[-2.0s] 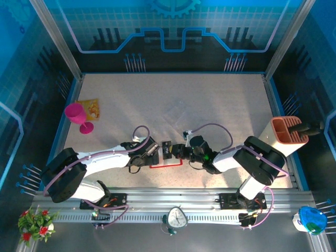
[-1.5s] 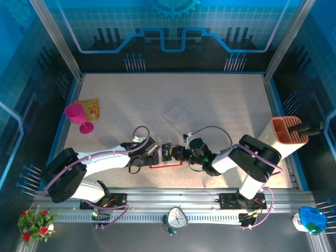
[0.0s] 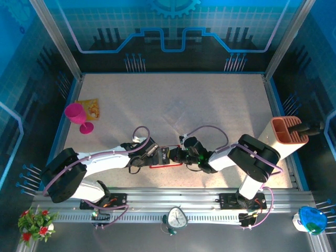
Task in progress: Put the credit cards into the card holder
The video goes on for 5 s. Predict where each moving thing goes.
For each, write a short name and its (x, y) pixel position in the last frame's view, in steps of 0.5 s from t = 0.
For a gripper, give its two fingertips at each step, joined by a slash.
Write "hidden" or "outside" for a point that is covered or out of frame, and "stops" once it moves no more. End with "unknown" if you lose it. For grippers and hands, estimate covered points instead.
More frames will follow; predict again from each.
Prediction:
black credit card: (165, 156) (163, 156) (161, 156) (158, 156) stops
robot's left gripper: (135, 160)/(153, 158) (134, 160)/(153, 158) (128, 160)/(147, 157) (128, 161)/(146, 158) (128, 161)/(146, 158) (128, 161)/(146, 158) (128, 161)/(146, 158) (134, 152)/(151, 147) (143, 153)/(158, 148) stops
robot's right gripper: (169, 155)/(169, 155) (166, 155)/(170, 155) (165, 152)/(166, 152) (162, 157)/(162, 156) (162, 152)/(163, 151) (164, 152)/(165, 152) (161, 152)/(162, 152) (171, 149)/(171, 149) (177, 156)/(177, 156) stops

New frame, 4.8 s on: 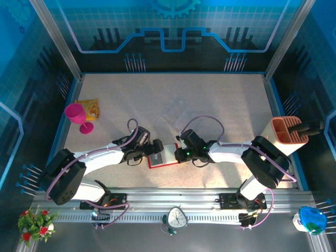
red card holder: (164, 156) (164, 155) (165, 154) (169, 154) (172, 153) stops
robot's left gripper: (145, 153)/(161, 147) (145, 153)/(161, 147) (149, 150)/(164, 144) (156, 146)/(170, 140) (165, 145)/(180, 140) (173, 151)/(188, 147) (173, 149)/(188, 145) (153, 138)/(168, 132) (137, 152)/(153, 145) (139, 151)/(155, 145) (149, 148)/(166, 147)
robot's right gripper: (177, 156)/(177, 156) (177, 156)/(177, 156) (177, 156)/(177, 156) (177, 156)/(177, 156) (190, 141)/(191, 141) (196, 146)/(196, 146) (195, 148)/(195, 148) (181, 156)/(182, 156) (166, 154)/(167, 154) (174, 156)/(175, 156) (176, 156)/(176, 156)

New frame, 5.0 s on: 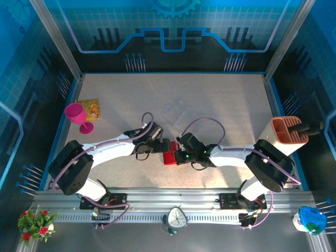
robot's right gripper: (176, 156)/(176, 156) (178, 157)/(178, 157) (183, 147)/(187, 146) (183, 149)/(185, 148) (180, 148)/(180, 148) (176, 151)/(176, 151) stops

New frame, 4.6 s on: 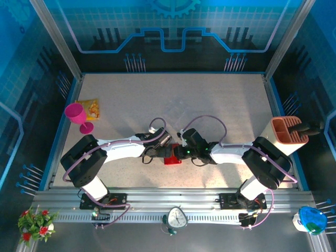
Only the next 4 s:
robot's left gripper: (149, 150)/(167, 152) (149, 150)/(167, 152) (149, 151)/(167, 152) (149, 150)/(167, 152) (149, 149)/(167, 151) (146, 144)/(164, 144) (108, 119)/(126, 114) (98, 122)/(117, 117) (108, 120)/(125, 119)
robot's right gripper: (175, 152)/(175, 152) (175, 152)/(175, 152) (175, 153)/(175, 153) (175, 155)/(177, 155) (183, 146)/(187, 146) (184, 143)/(195, 143) (210, 116)/(228, 119) (221, 119)/(239, 119) (219, 120)/(236, 119)

